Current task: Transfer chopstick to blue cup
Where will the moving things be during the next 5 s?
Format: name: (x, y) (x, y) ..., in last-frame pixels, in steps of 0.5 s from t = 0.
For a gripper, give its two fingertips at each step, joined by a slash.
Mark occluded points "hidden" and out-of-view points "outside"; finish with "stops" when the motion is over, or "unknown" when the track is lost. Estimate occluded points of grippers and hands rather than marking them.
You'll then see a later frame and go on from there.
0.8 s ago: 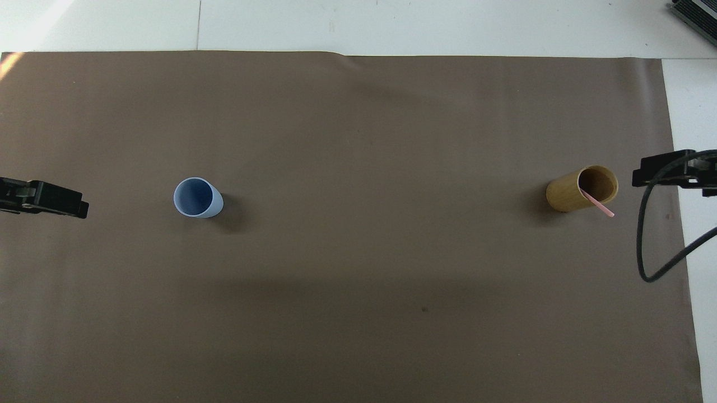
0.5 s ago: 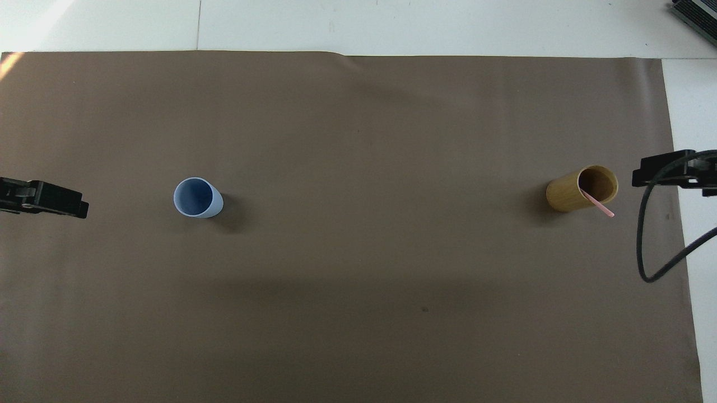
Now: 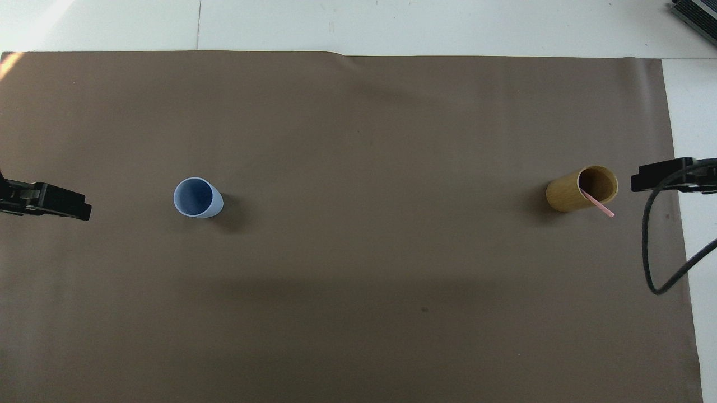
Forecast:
blue cup: (198, 198) (198, 198) (198, 198) (198, 198) (202, 192) (239, 184) (335, 201) (399, 221) stops
pink chopstick: (589, 197) (589, 197) (589, 197) (589, 197) (589, 197) (589, 197) (589, 190) (607, 188) (601, 193) (553, 200) (480, 214)
bamboo holder: (581, 189) (581, 189) (581, 189) (581, 189) (581, 189) (581, 189) (573, 186) (568, 184) stops
robot's left gripper: (84, 214)/(22, 210) (108, 203)/(51, 200) (171, 191)/(123, 196) (191, 196)/(168, 199) (185, 192)/(183, 193) (258, 186)/(256, 186) (361, 215)/(359, 216) (388, 229)/(386, 230) (392, 217)/(369, 219) (339, 174)/(290, 184) (234, 166)/(177, 170)
robot's right gripper: (703, 185)/(637, 184) (712, 187)/(645, 185) (706, 190)/(642, 187) (664, 202)/(609, 197) (632, 212)/(586, 208) (608, 210)/(598, 209) (618, 203)/(613, 203) (658, 203)/(652, 202) (650, 208)/(644, 207) (588, 212)/(583, 210) (479, 238)/(474, 235)

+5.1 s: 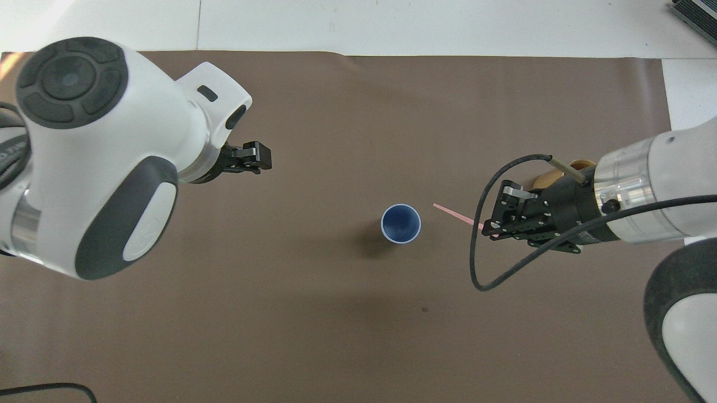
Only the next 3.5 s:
pink chopstick: (464, 218) (429, 245) (426, 234) (398, 240) stops
robot's left gripper: (205, 167)/(146, 169) (109, 173)/(48, 166) (99, 186)/(35, 180) (74, 200)/(8, 197) (75, 201)/(10, 198) stops
robot's right gripper: (463, 247)/(458, 244) (444, 258)/(440, 255) (427, 235)/(417, 229) (444, 237)/(402, 212) (545, 185)/(494, 165) (652, 188)/(589, 177) (706, 194)/(637, 182) (691, 184)/(622, 173)

